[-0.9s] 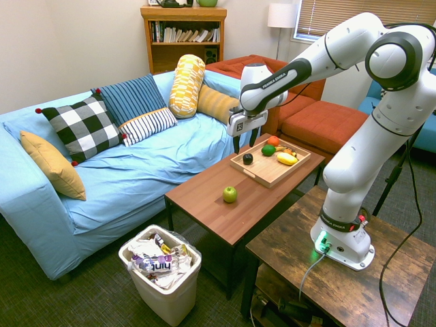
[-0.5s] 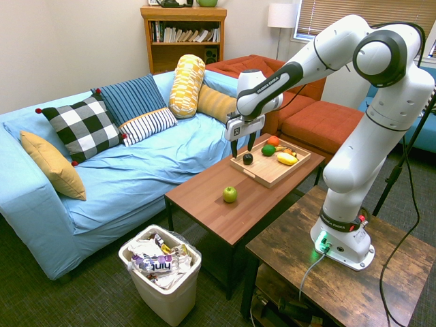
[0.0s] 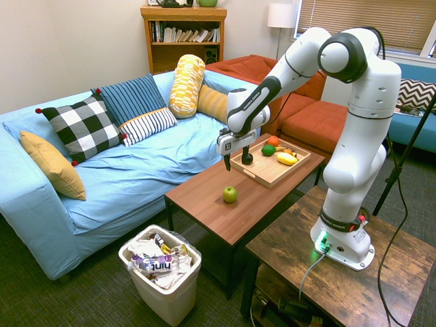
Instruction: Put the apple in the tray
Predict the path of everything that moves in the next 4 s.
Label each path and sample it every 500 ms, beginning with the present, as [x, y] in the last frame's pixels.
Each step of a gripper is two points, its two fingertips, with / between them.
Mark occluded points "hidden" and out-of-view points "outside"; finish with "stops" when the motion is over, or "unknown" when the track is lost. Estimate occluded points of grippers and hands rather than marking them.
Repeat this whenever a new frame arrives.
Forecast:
green apple: [230, 194] [230, 194] [230, 194] [230, 194] [229, 189] [233, 168] [261, 148] [271, 152] [270, 161]
robot gripper: [228, 170]/[244, 163] [222, 186]/[236, 178] [224, 195]/[238, 187] [225, 202]/[239, 193] [224, 195]/[236, 187] [227, 173]/[240, 167] [254, 152]/[268, 148] [264, 156]/[278, 153] [264, 163]/[277, 161]

